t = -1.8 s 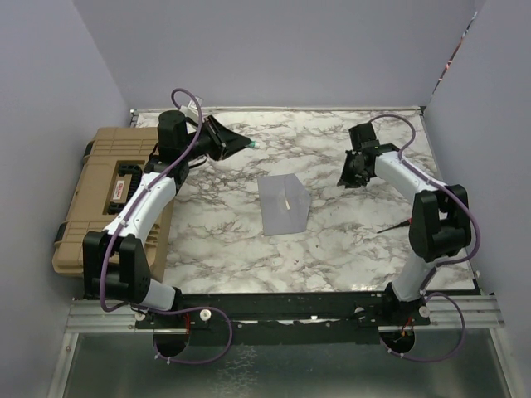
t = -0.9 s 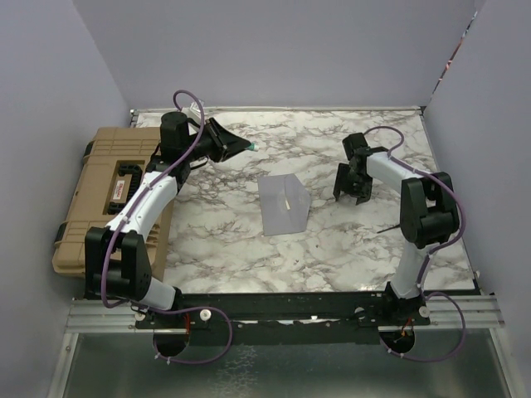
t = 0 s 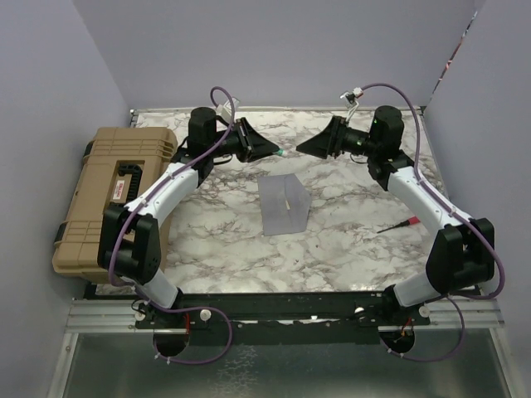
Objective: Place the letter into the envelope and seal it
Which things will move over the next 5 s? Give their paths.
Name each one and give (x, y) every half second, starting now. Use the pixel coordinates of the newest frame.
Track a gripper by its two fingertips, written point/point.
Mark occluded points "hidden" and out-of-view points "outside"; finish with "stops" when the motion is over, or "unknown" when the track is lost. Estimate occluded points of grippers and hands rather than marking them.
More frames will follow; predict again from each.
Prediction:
green glue stick: (274, 151) (281, 152) (282, 151) (289, 138) (298, 118) (299, 110) (299, 112) (299, 117) (295, 137) (294, 143) (293, 143)
robot's left gripper: (277, 149)/(278, 148) (284, 149)/(285, 148) (285, 149)/(286, 147) (286, 142)/(290, 133) (302, 117)/(305, 113) (307, 115)/(308, 114) (305, 113)/(307, 110) (305, 114)/(306, 114) (300, 134)/(302, 136) (300, 140)/(302, 142) (299, 140)/(301, 142)
robot's right gripper: (298, 148)/(303, 146) (290, 152)/(292, 149) (288, 155)/(289, 153) (291, 148)/(292, 148) (303, 125)/(304, 126) (304, 123)/(305, 124) (305, 124)/(305, 125) (303, 126)/(305, 128) (305, 98)/(321, 98) (286, 130)/(297, 127) (294, 130)/(295, 130)

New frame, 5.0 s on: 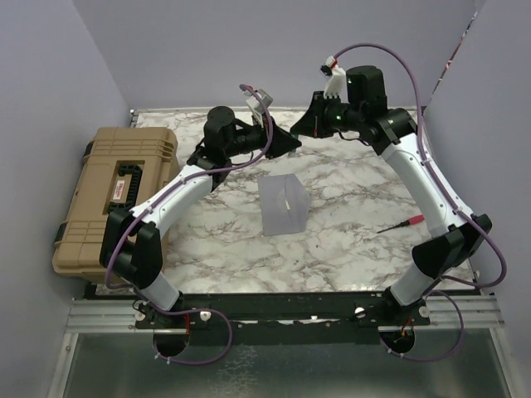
green glue stick: (293, 143) (290, 142) (293, 163) (297, 172) (295, 172) (290, 169) (286, 169) (283, 175) (283, 174) (283, 172) (282, 166)
robot's left gripper: (299, 140)/(301, 142) (293, 142)/(295, 146) (301, 167)/(302, 171) (302, 175)/(303, 179) (303, 176)/(303, 180) (294, 161)/(296, 164) (289, 170)/(291, 174) (289, 174)/(291, 177) (289, 174)/(290, 178) (288, 175)/(290, 178) (285, 165)/(287, 169)
robot's right gripper: (294, 130)/(295, 130) (288, 131)/(297, 136) (297, 149)/(308, 141) (303, 174)/(306, 165) (301, 171)/(303, 167) (298, 155)/(299, 156) (293, 153)/(304, 153) (292, 172)/(295, 168) (289, 170)/(294, 166) (290, 169)/(291, 168) (287, 159)/(288, 159)

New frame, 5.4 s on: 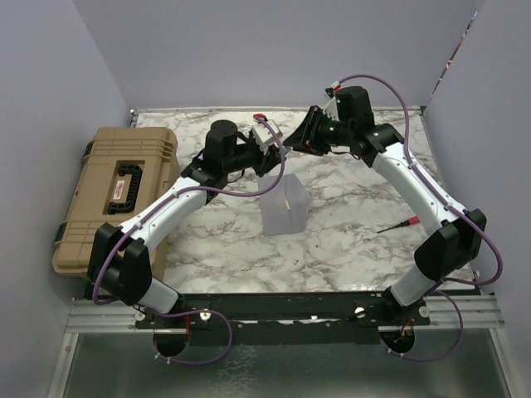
green glue stick: (280, 153) (286, 165) (286, 174) (283, 173) (283, 172) (278, 176) (278, 188) (277, 182) (277, 169) (288, 153) (289, 163)
robot's left gripper: (284, 154)/(287, 157) (295, 173)/(296, 176) (292, 178)/(292, 180) (287, 176)/(287, 178) (287, 175)/(288, 177) (283, 178)/(283, 181) (281, 189)/(281, 193) (281, 183)/(282, 187) (282, 170)/(283, 173) (292, 151)/(294, 154) (291, 174)/(293, 177)
robot's right gripper: (286, 142)/(294, 147) (291, 159)/(304, 162) (293, 167)/(301, 169) (292, 160)/(297, 161) (286, 158)/(294, 160) (278, 167)/(287, 170) (278, 181)/(280, 182) (280, 175)/(282, 176) (284, 163)/(299, 170) (299, 177)/(319, 180) (310, 178)/(327, 179)

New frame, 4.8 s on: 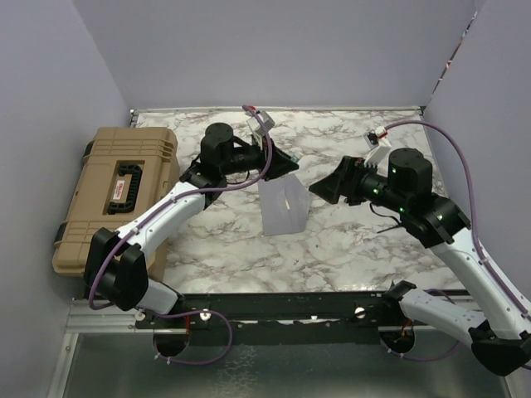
green glue stick: (290, 158) (287, 170) (285, 177) (284, 177) (285, 171) (283, 162) (281, 155) (279, 157) stops
robot's left gripper: (297, 162)/(299, 165) (289, 178)/(290, 181) (289, 178)/(291, 182) (290, 178)/(292, 182) (281, 159)/(293, 178) (265, 156)/(278, 163) (270, 154)/(272, 152) (272, 157)/(271, 154) (272, 163)/(272, 161) stops
robot's right gripper: (311, 186)/(329, 185) (297, 154)/(314, 160) (285, 166)/(296, 170) (286, 172)/(291, 174) (288, 168)/(289, 168) (291, 154)/(292, 154) (294, 145)/(294, 146) (285, 156)/(285, 157) stops

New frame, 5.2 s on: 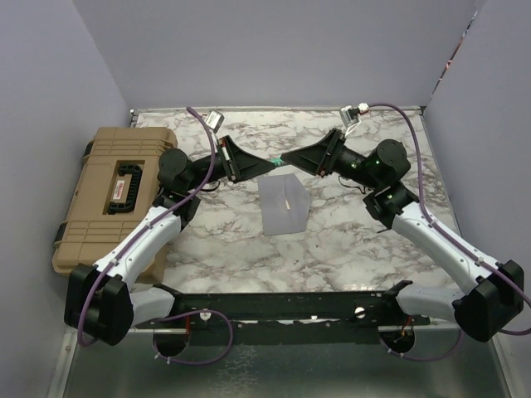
green glue stick: (278, 161) (282, 162) (286, 160) (287, 160) (287, 160) (284, 161) (282, 163) (290, 163) hidden hidden hidden
robot's left gripper: (275, 165)/(275, 164) (279, 165)/(279, 165) (278, 165)/(278, 164) (278, 165)/(278, 164) (279, 165)/(279, 165) (280, 166)/(280, 166) (280, 166)/(280, 167) (263, 175)/(276, 180) (265, 193)/(270, 192) (280, 185)/(280, 185) (272, 189)/(272, 189)
robot's right gripper: (282, 155)/(284, 155) (277, 165)/(278, 164) (280, 168)/(280, 166) (281, 167)/(281, 166) (281, 165)/(280, 166) (280, 164)/(281, 166) (280, 164)/(280, 165) (288, 161)/(290, 162) (287, 197)/(291, 197) (284, 199)/(288, 198) (281, 200)/(285, 199)

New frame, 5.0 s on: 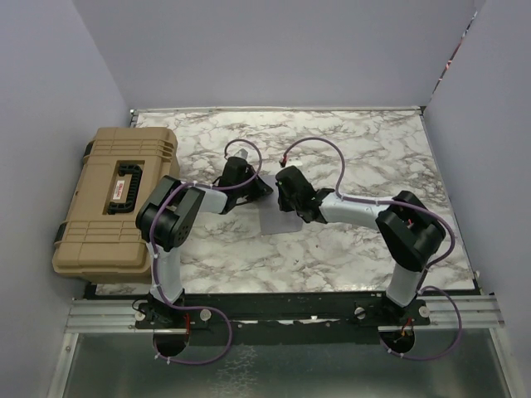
robot's right gripper: (281, 200)/(285, 199) (277, 191)/(282, 191) (274, 194)/(278, 194) (274, 203)/(279, 202) (275, 189)/(279, 189) (275, 201)/(279, 200) (275, 205)/(279, 204) (273, 188)/(277, 188) (277, 196)/(282, 196) (277, 200)/(281, 200) (278, 185)/(282, 185)

